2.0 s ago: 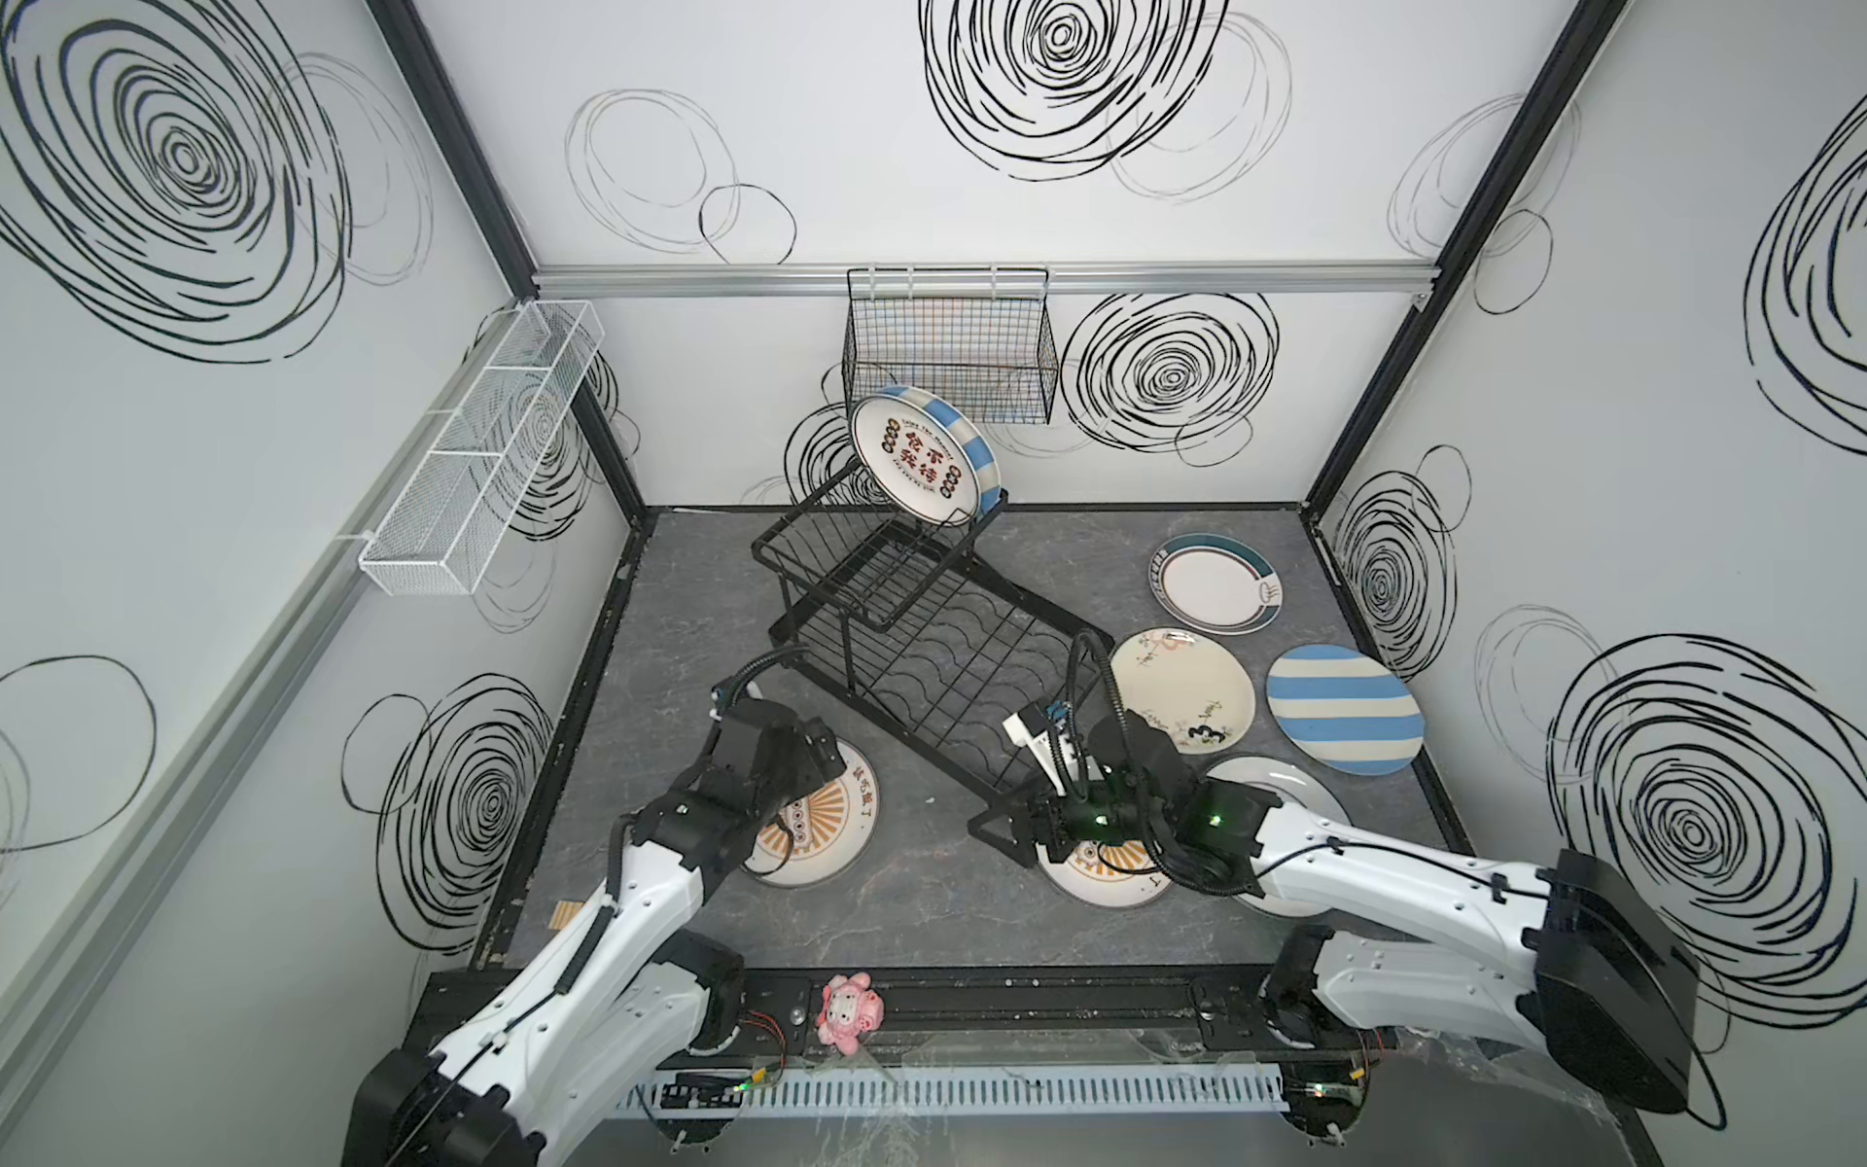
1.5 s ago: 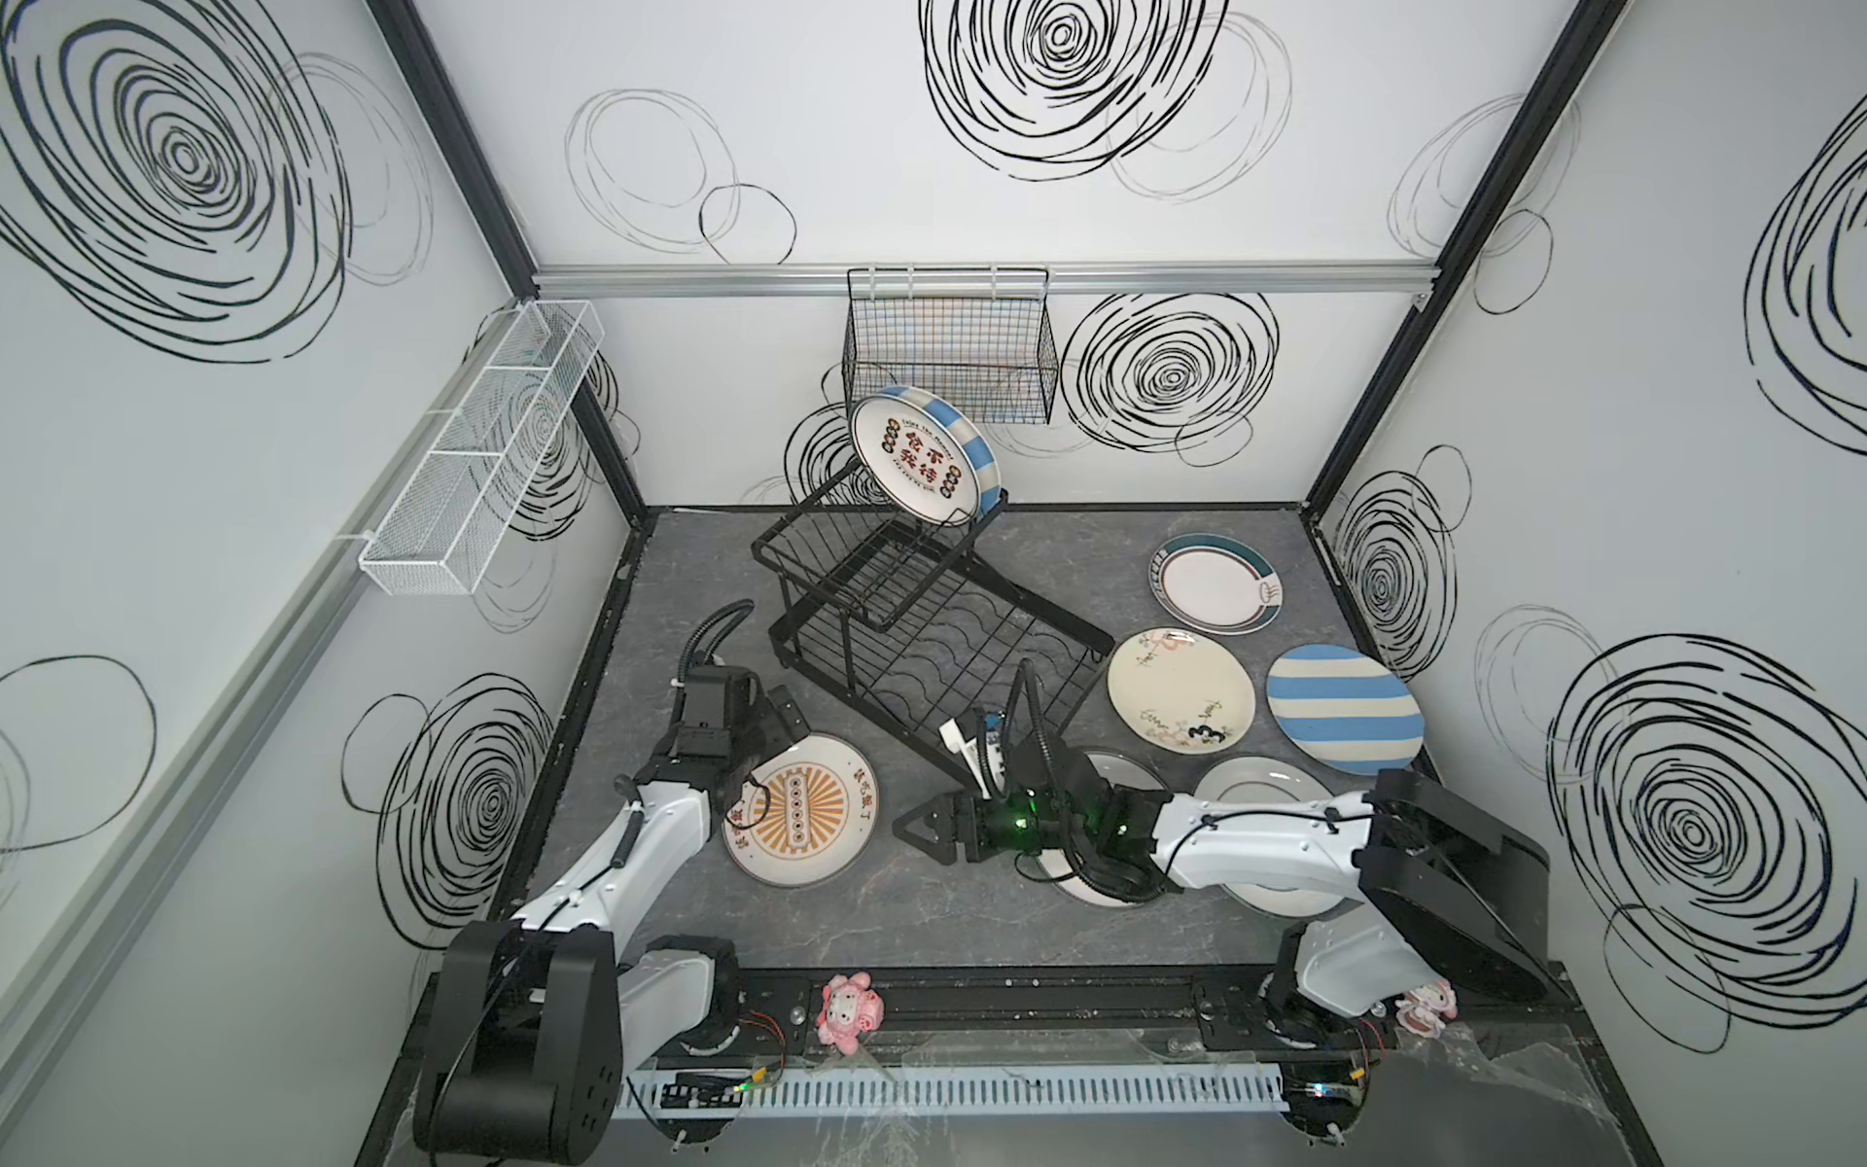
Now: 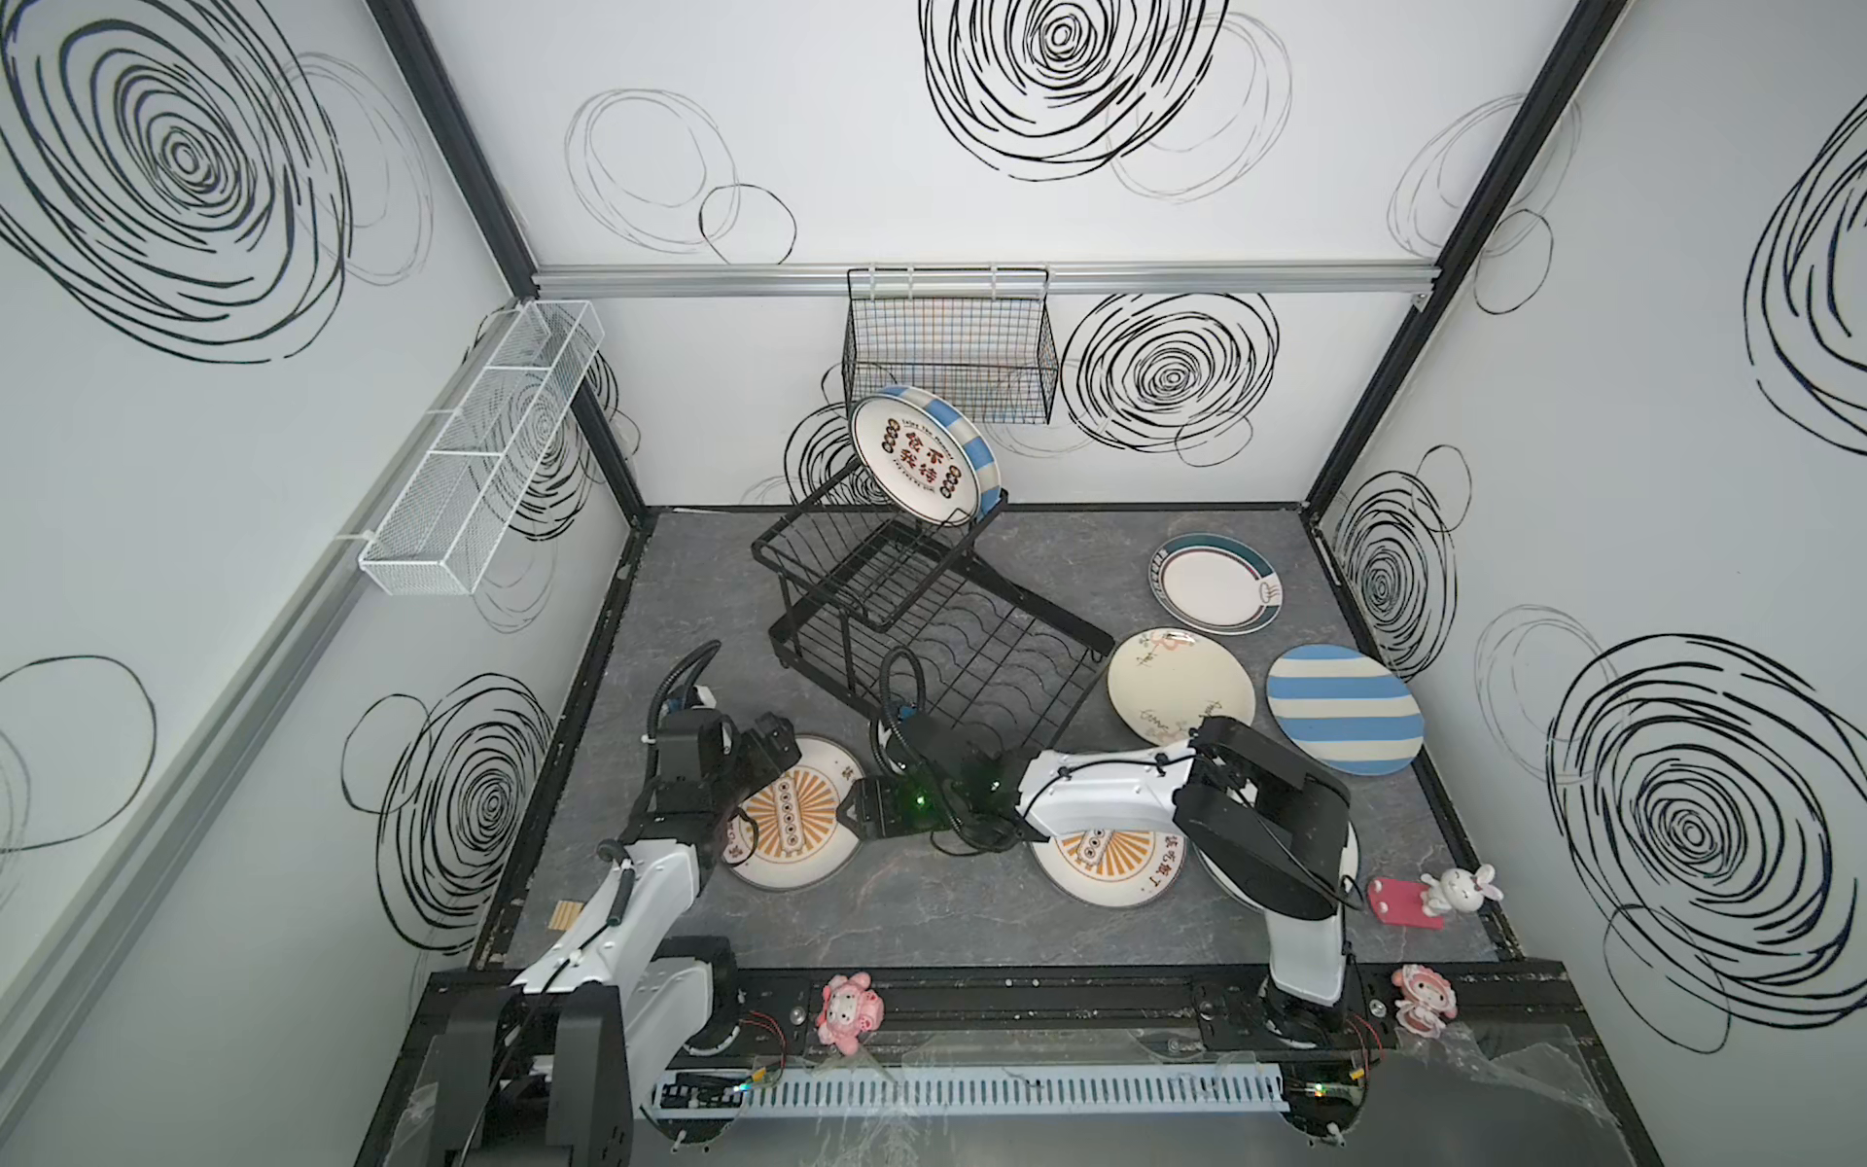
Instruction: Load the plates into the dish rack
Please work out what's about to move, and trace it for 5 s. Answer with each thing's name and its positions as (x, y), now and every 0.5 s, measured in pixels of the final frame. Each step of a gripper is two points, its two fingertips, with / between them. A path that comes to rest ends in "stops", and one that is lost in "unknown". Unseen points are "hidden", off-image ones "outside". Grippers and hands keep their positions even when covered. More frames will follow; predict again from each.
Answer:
orange sunburst plate: (793, 811) (793, 811) (788, 820) (789, 824) (790, 829) (805, 829) (893, 808) (1030, 677) (966, 534) (951, 461) (927, 456)
robot's left gripper: (736, 763)/(790, 725) (713, 771)/(770, 730) (722, 772)/(777, 731) (727, 774)/(781, 734) (730, 777)/(784, 737) (743, 763)/(795, 724) (744, 675)/(805, 654) (762, 679)/(826, 665) (775, 690)/(839, 678) stops
robot's right gripper: (838, 816)/(881, 809) (856, 817)/(900, 807) (850, 800)/(892, 793) (832, 810)/(865, 804) (847, 807)/(857, 806) (864, 791)/(867, 791) (951, 767)/(955, 766) (1090, 660)/(1095, 658) (1028, 517)/(1033, 514) (1013, 449)/(1019, 446) (979, 450)/(984, 447)

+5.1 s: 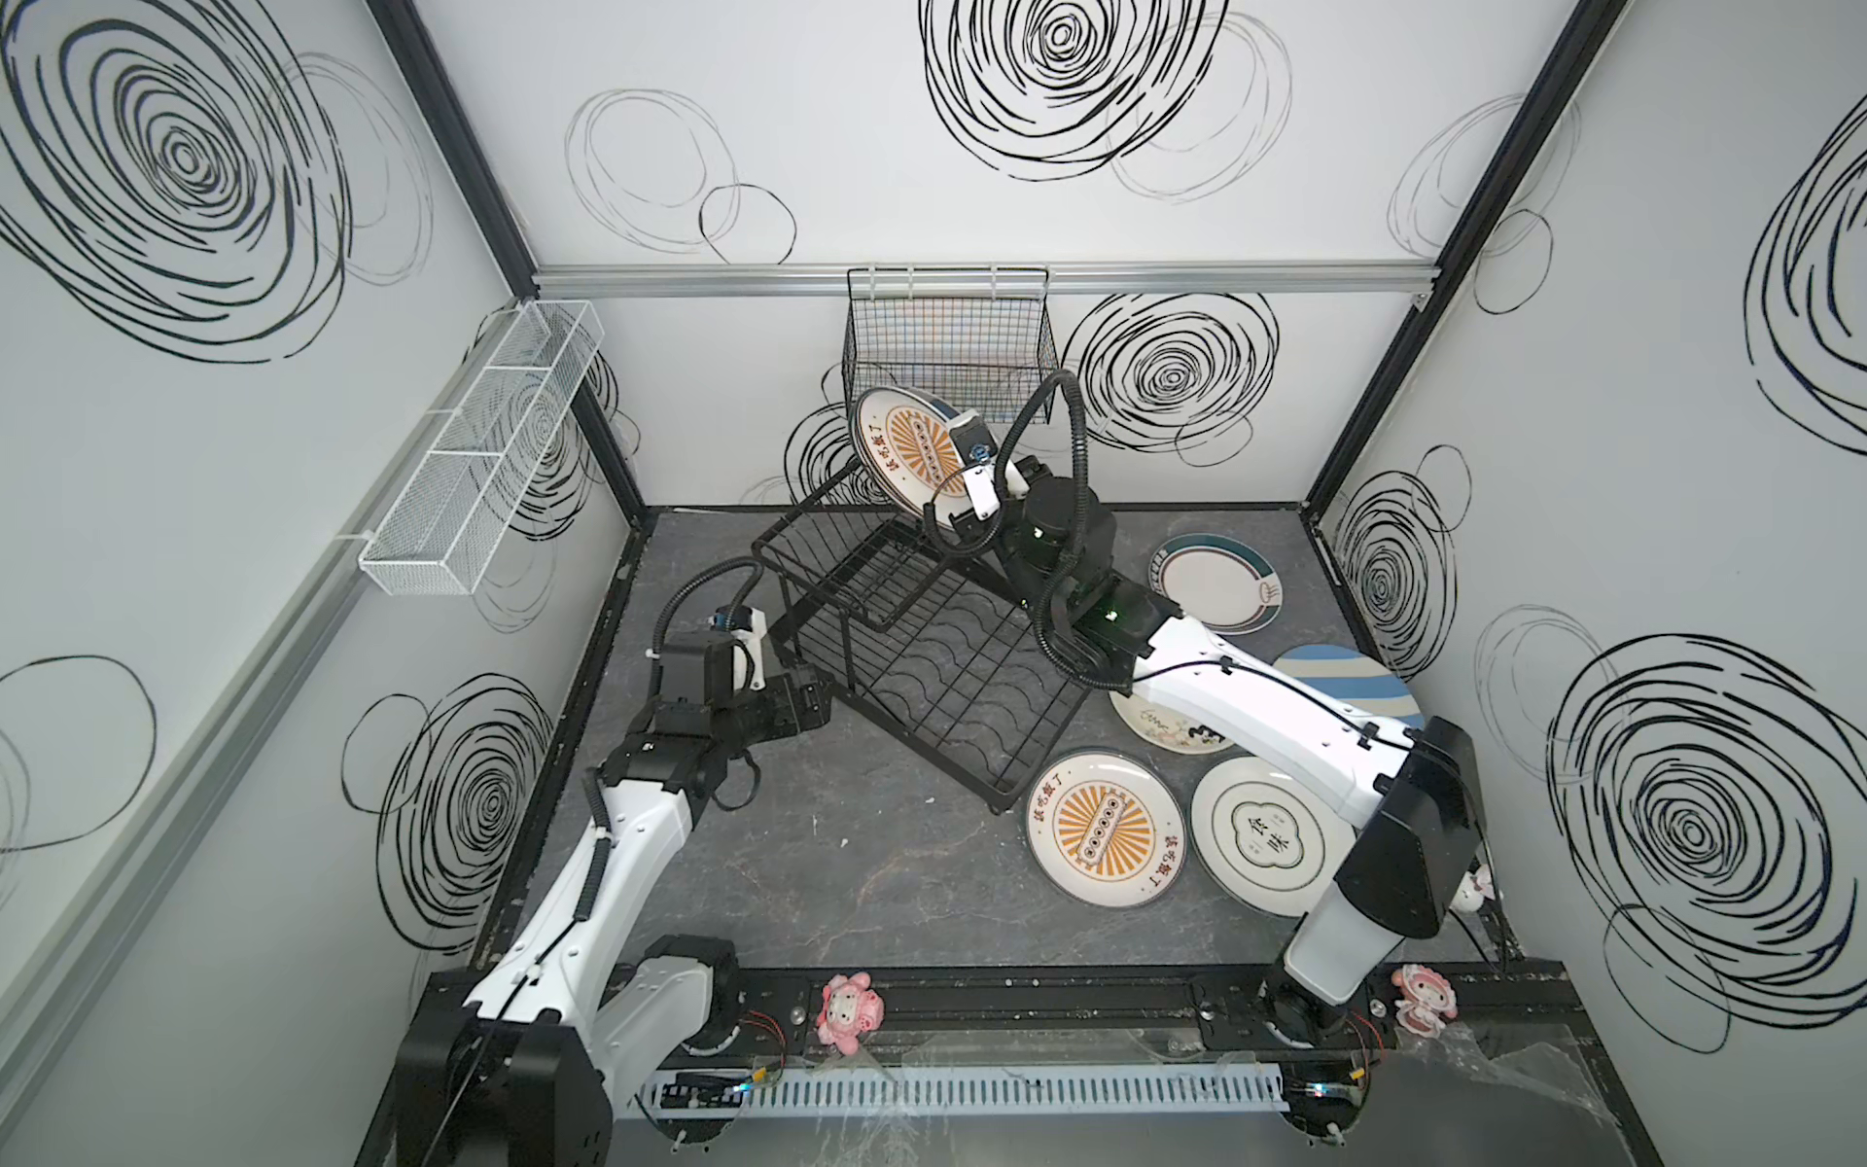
robot's left gripper: (770, 694)/(834, 681) (765, 695)/(829, 681) (766, 696)/(829, 681) (766, 696)/(830, 681) (766, 697)/(830, 682) (765, 697)/(829, 682) (765, 697)/(829, 682) (767, 697)/(830, 682) (758, 695)/(821, 679) (716, 691)/(778, 666) (693, 687)/(755, 658)
robot's right gripper: (974, 448)/(980, 445) (965, 444)/(970, 441) (971, 420)/(976, 417) (971, 437)/(976, 434) (974, 442)/(978, 439) (958, 452)/(963, 449) (938, 456)/(943, 453) (920, 450)/(949, 431) (904, 465)/(959, 427) (948, 498)/(1020, 454) (909, 758)/(952, 701)

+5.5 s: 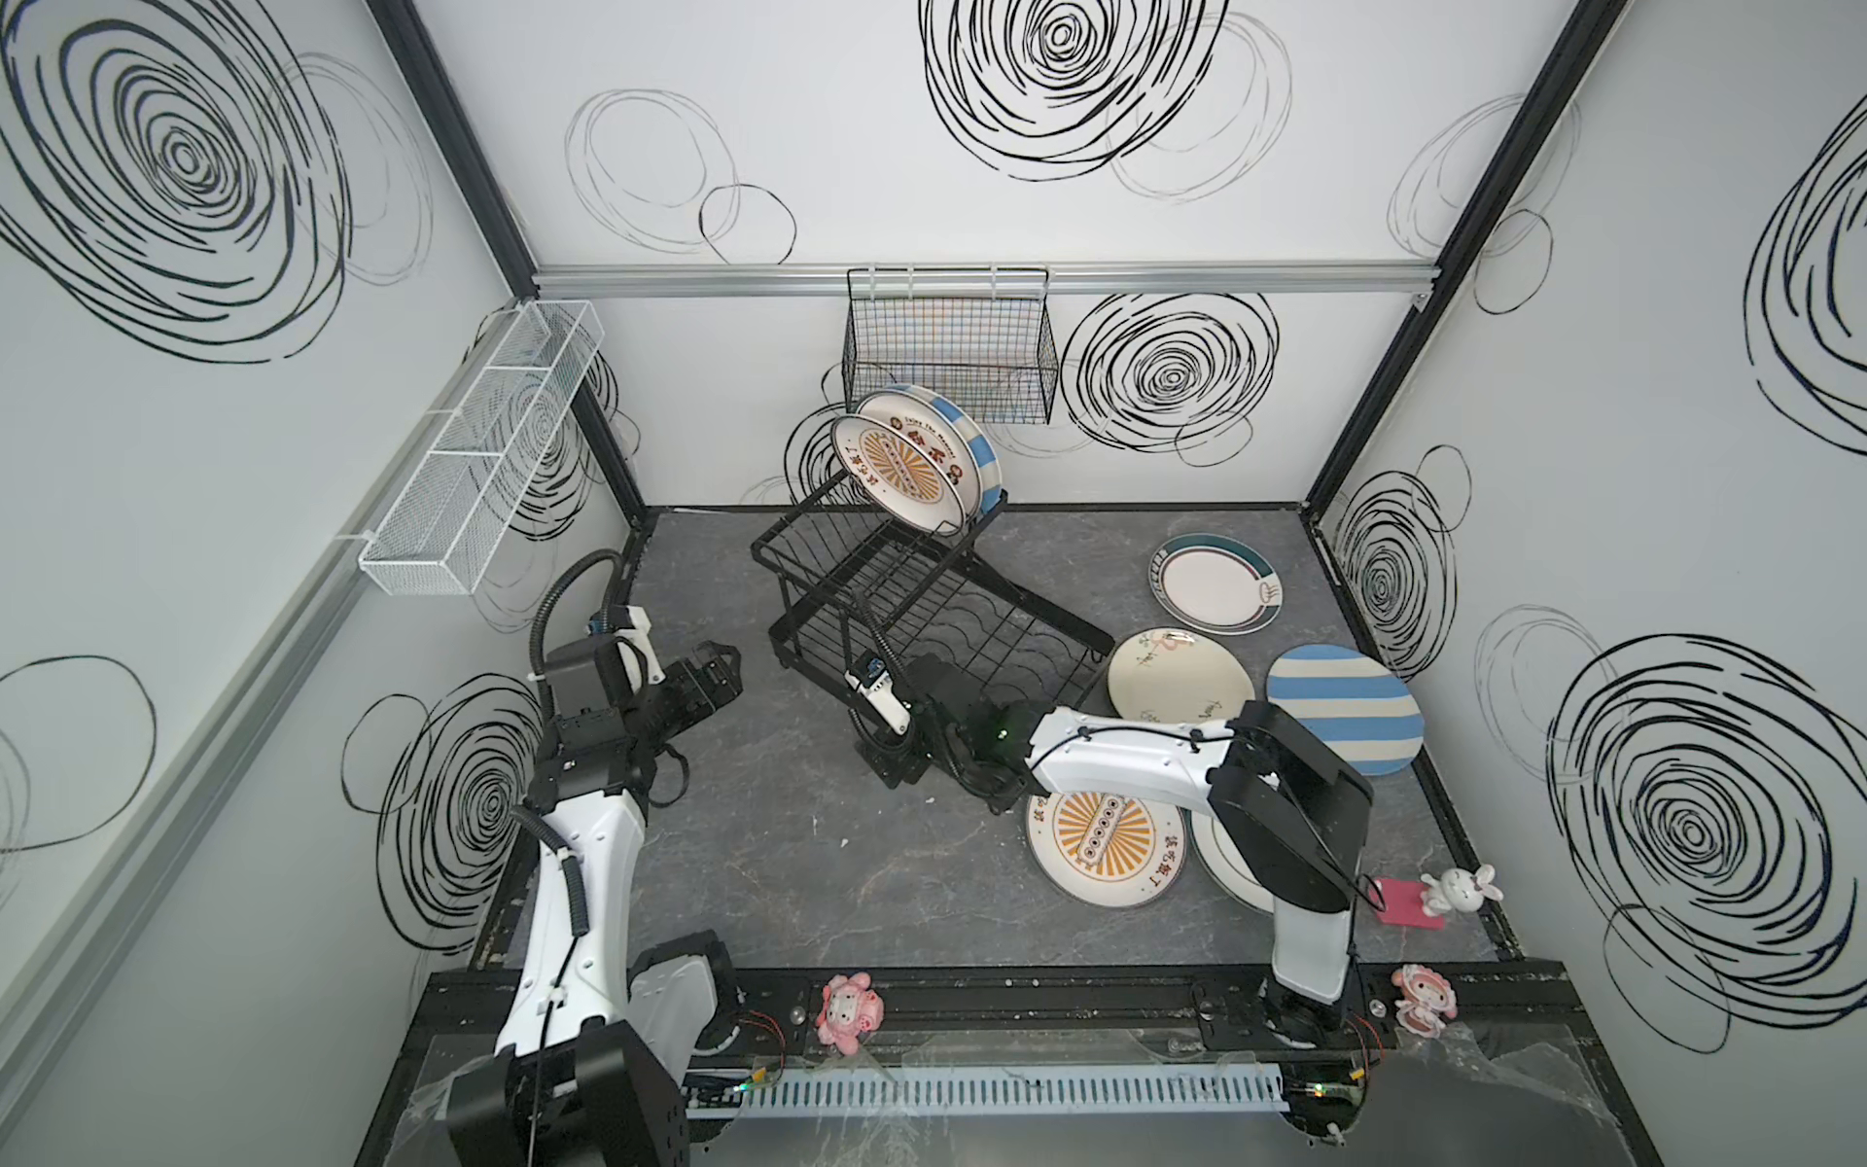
orange sunburst plate: (899, 473) (899, 473) (899, 473) (899, 473) (856, 490) (800, 504) (791, 495) stops
black wire dish rack: (928, 630) (926, 630) (924, 630) (922, 630) (890, 639) (847, 646) stops
robot's left gripper: (678, 688)/(737, 653) (681, 691)/(739, 657) (683, 691)/(741, 657) (683, 690)/(741, 657) (680, 690)/(738, 657) (671, 700)/(730, 664) (669, 699)/(729, 663) (668, 682)/(726, 645) (640, 668)/(702, 628) (680, 710)/(745, 676) (764, 770)/(825, 743)
robot's right gripper: (861, 744)/(901, 697) (879, 735)/(918, 695) (880, 733)/(901, 709) (876, 723)/(880, 718) (857, 743)/(861, 737) (827, 769)/(830, 762) (801, 764)/(814, 737) (832, 748)/(865, 698) (1001, 744)/(1053, 712) (1028, 853)/(1079, 830) (981, 893)/(1026, 861)

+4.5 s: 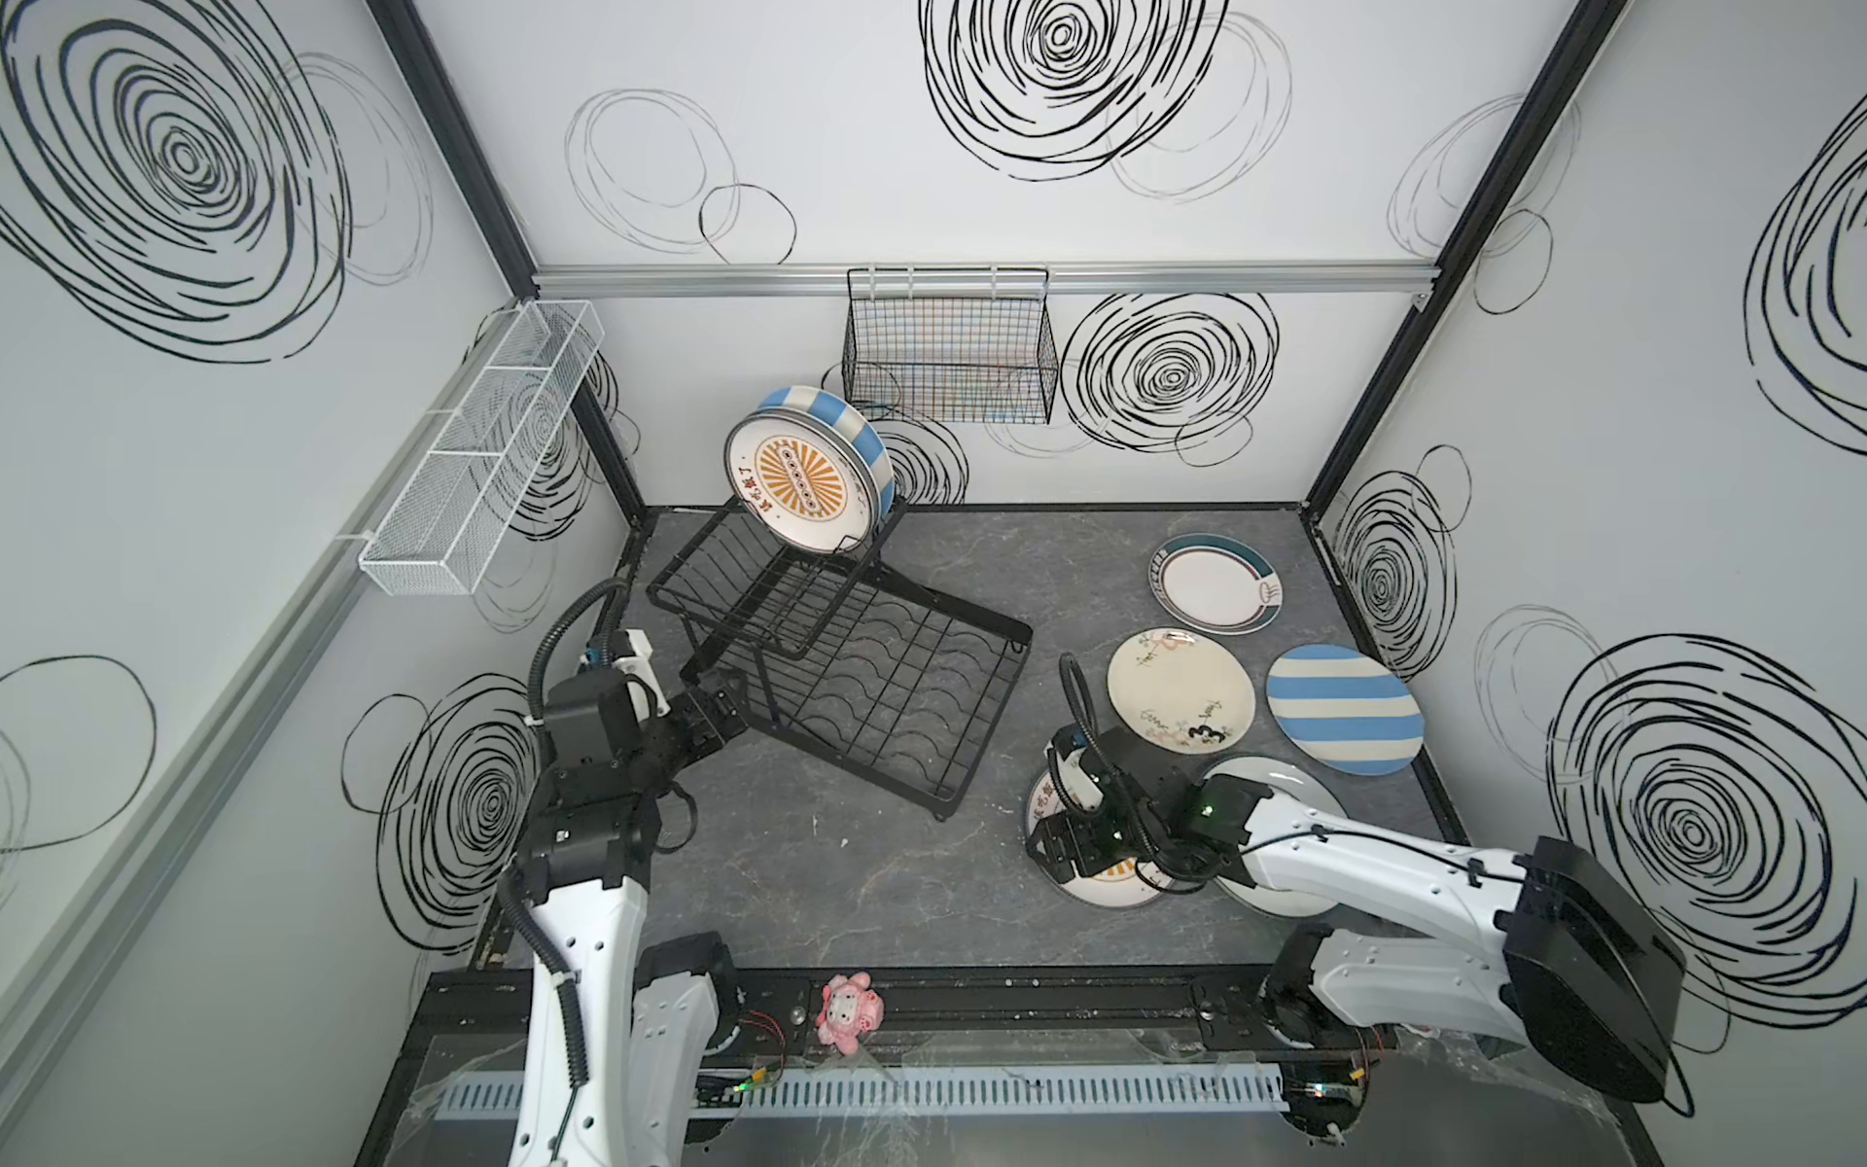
orange sunburst plate: (1106, 829) (1079, 838) (1076, 840) (1077, 840) (1077, 840) (1079, 840) (1077, 840) (1085, 830) (1099, 766) (1094, 671) (990, 573)
robot's left gripper: (680, 710)/(745, 676) (764, 770)/(825, 743) (820, 815)/(880, 794) (900, 852)/(968, 855) (947, 841)/(1014, 850) (976, 830)/(1043, 846) (994, 840)/(1061, 859) (998, 840)/(1063, 860) (1016, 818)/(1080, 837) (864, 754)/(928, 749) (766, 740)/(825, 713)
robot's right gripper: (1028, 853)/(1079, 830) (981, 893)/(1026, 861) (961, 869)/(1001, 841) (1099, 803)/(1158, 808) (1110, 838)/(1164, 849) (1108, 840)/(1148, 851) (1126, 847)/(1142, 853) (1141, 834)/(1146, 836) (1170, 751)/(1174, 753) (1166, 653)/(1170, 654) (1065, 550)/(1070, 548)

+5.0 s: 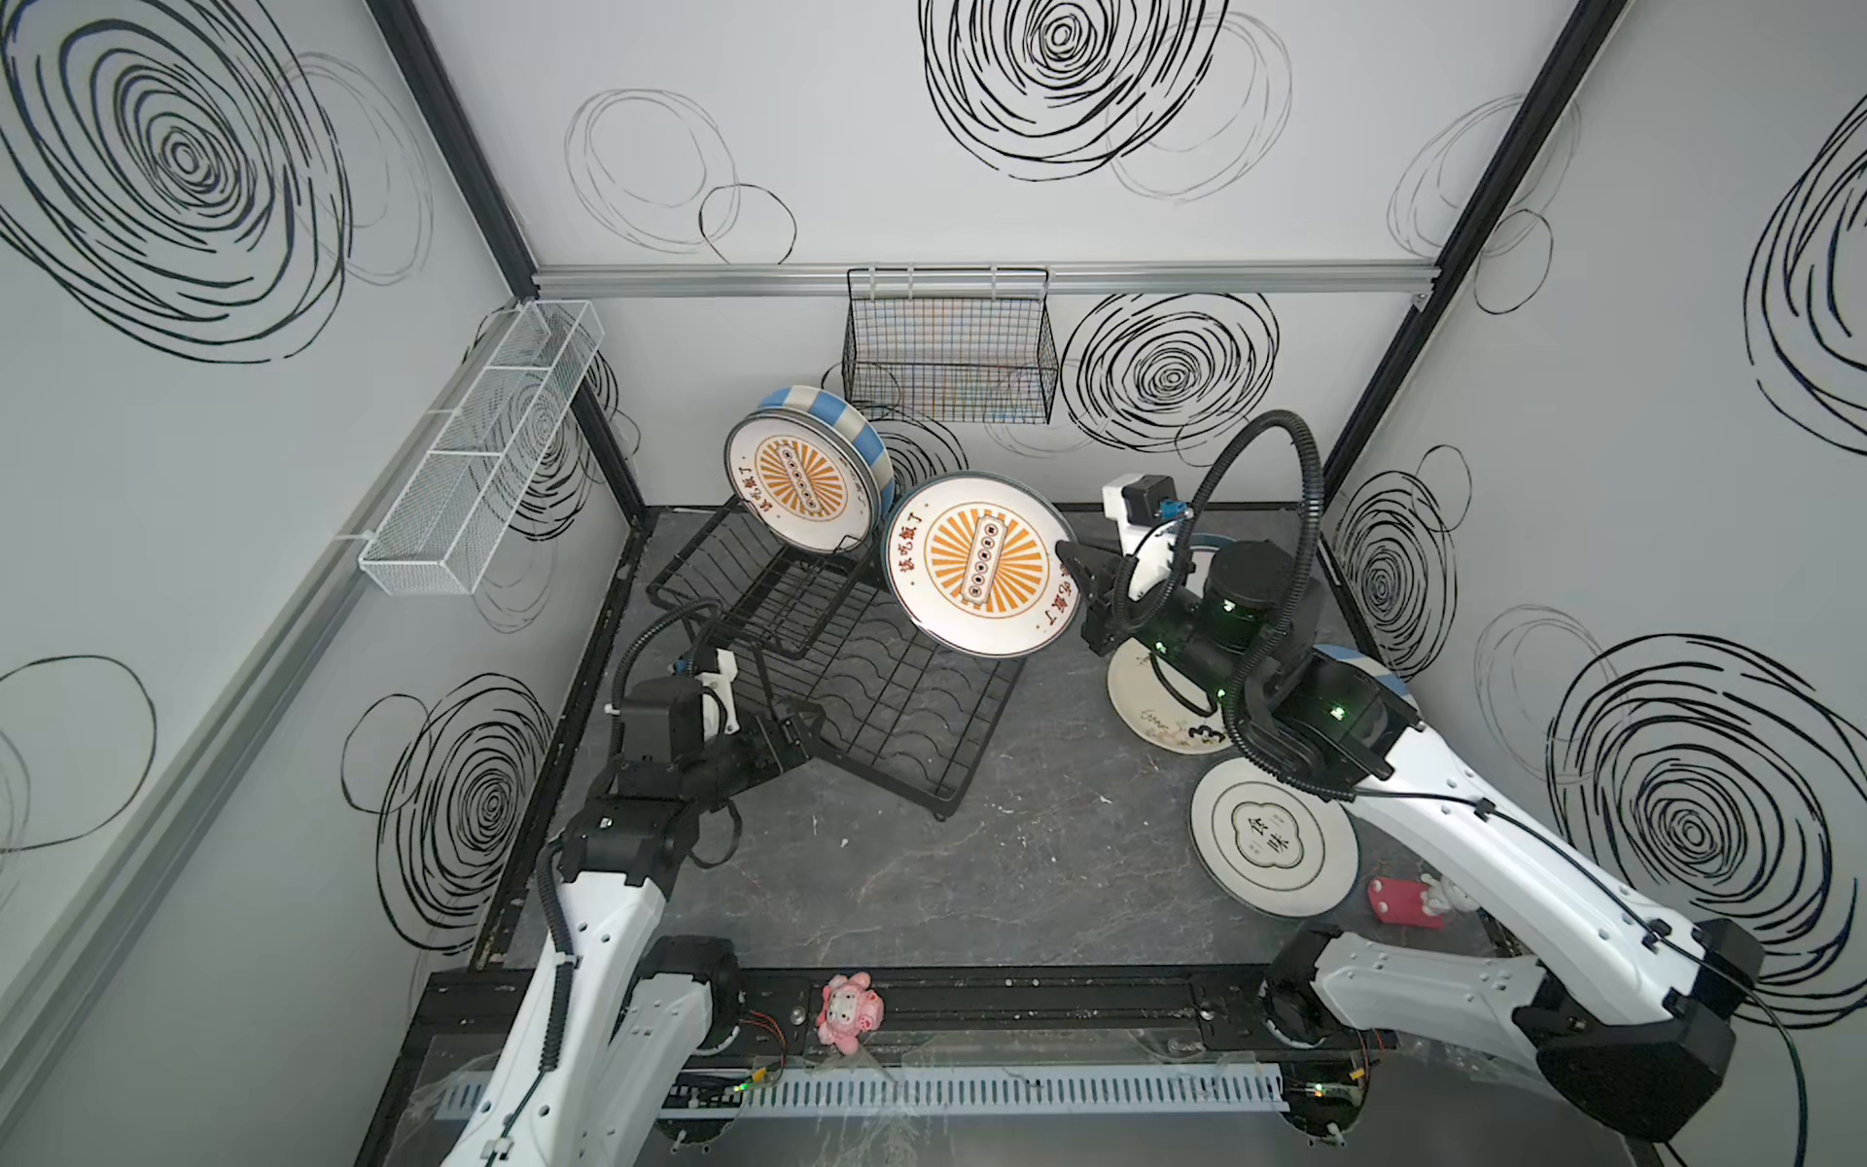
orange sunburst plate: (983, 566) (866, 511) (829, 479) (808, 478) (797, 489) stops
robot's left gripper: (763, 739)/(822, 712) (717, 713)/(777, 683) (719, 713)/(779, 684) (719, 713)/(779, 685) (720, 710)/(779, 682) (720, 710)/(779, 682) (720, 710)/(779, 682) (720, 709)/(779, 682) (719, 709)/(779, 682) (706, 713)/(769, 684) (775, 739)/(838, 723)
robot's right gripper: (1059, 545)/(1064, 542) (936, 491)/(941, 487) (886, 466)/(891, 463) (864, 459)/(869, 455) (855, 471)/(859, 468) (844, 469)/(848, 466) (826, 472)/(831, 468) (817, 464)/(836, 449) (810, 472)/(844, 446) (872, 485)/(922, 451) (1051, 633)/(1112, 610)

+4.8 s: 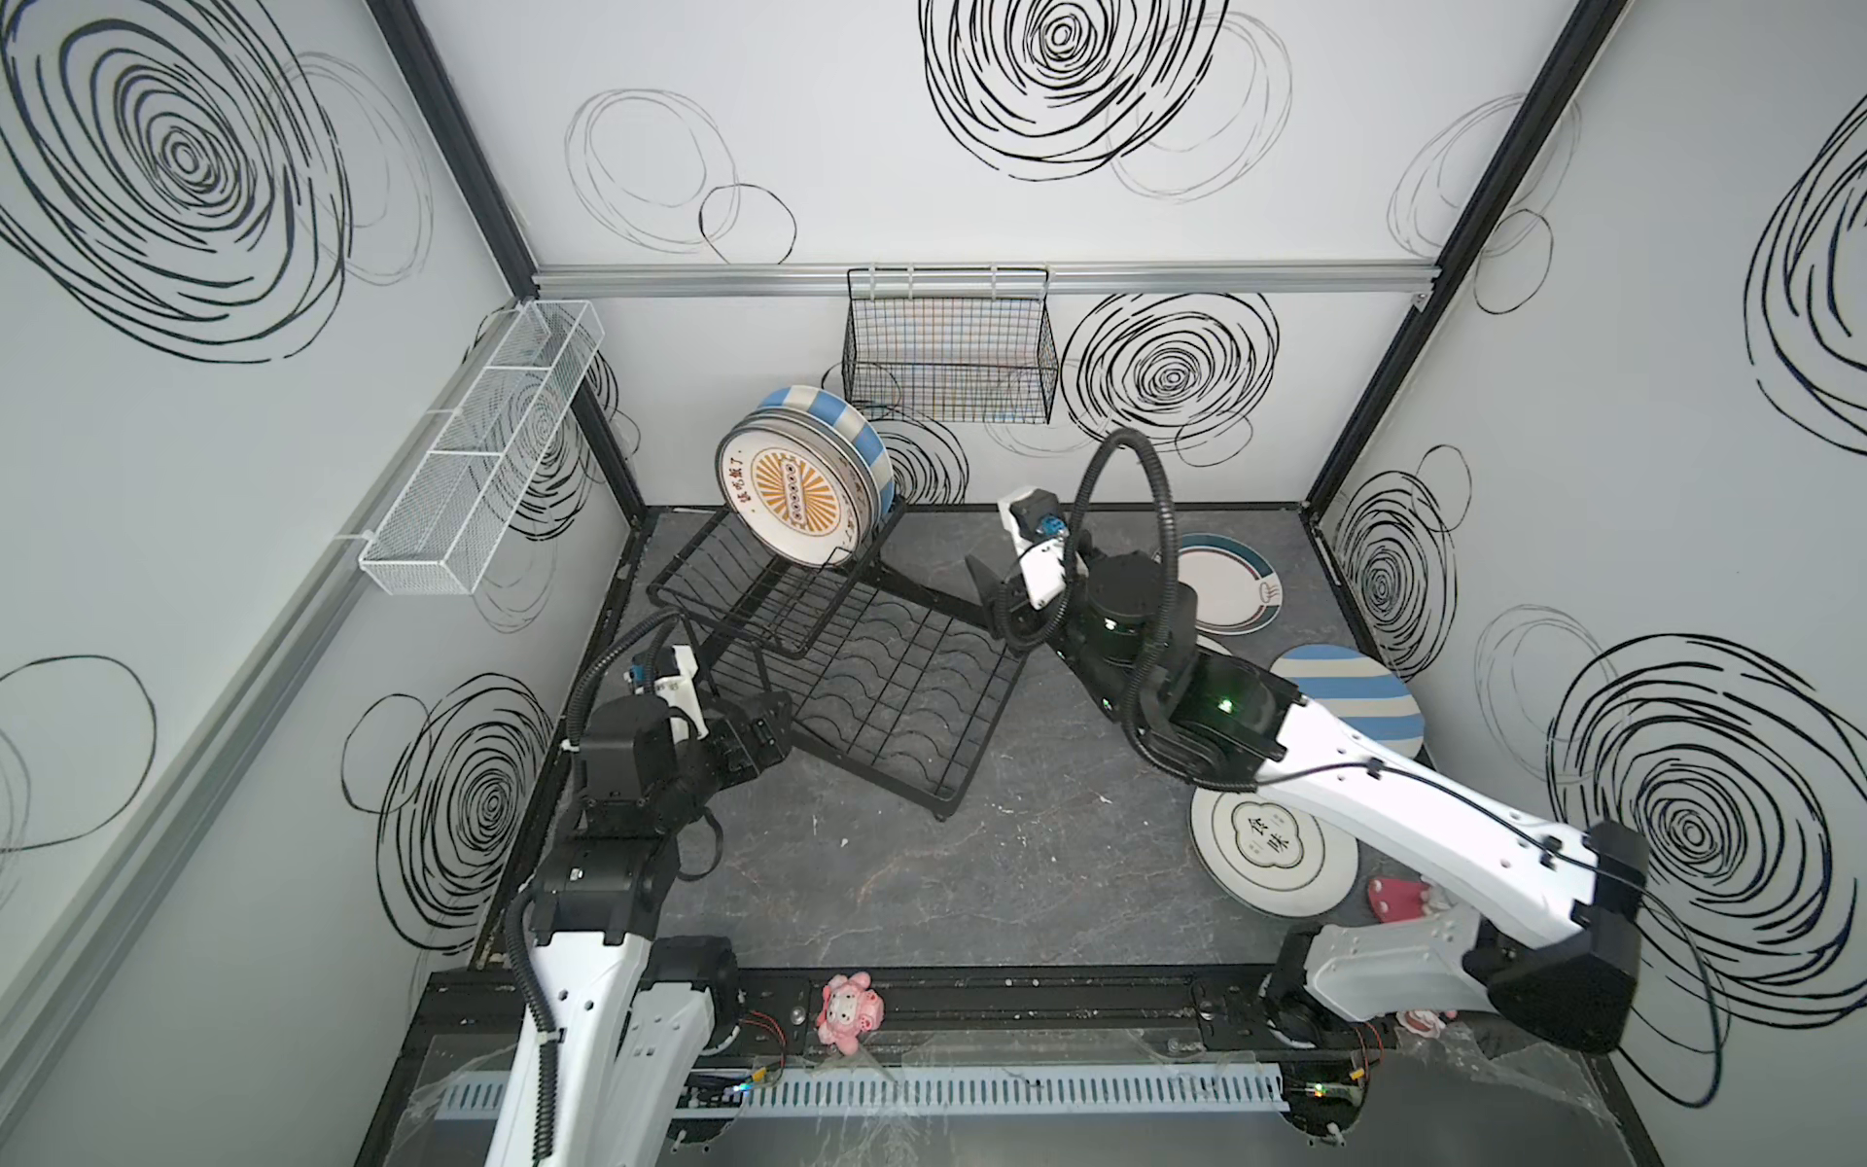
cream floral plate: (1181, 691) (1181, 691) (1180, 691) (1179, 691) (1176, 691) (1155, 701) (1112, 729) (1081, 764) (1074, 789) stops
robot's left gripper: (725, 723)/(790, 698) (830, 766)/(895, 762) (894, 763)/(959, 768) (881, 747)/(945, 750) (868, 739)/(930, 738) (869, 743)/(932, 744) (872, 746)/(935, 747) (885, 748)/(948, 751) (924, 741)/(989, 755) (992, 722)/(1059, 743) (1019, 722)/(1085, 746)
robot's right gripper: (971, 557)/(1028, 526) (1128, 671)/(1192, 667) (1117, 706)/(1174, 709) (1104, 712)/(1159, 716) (1090, 705)/(1144, 708) (1062, 722)/(1114, 719) (1028, 769)/(1076, 761) (1014, 827)/(1057, 816) (1042, 857)/(1089, 854) (1127, 794)/(1173, 817) (1121, 836)/(1167, 861)

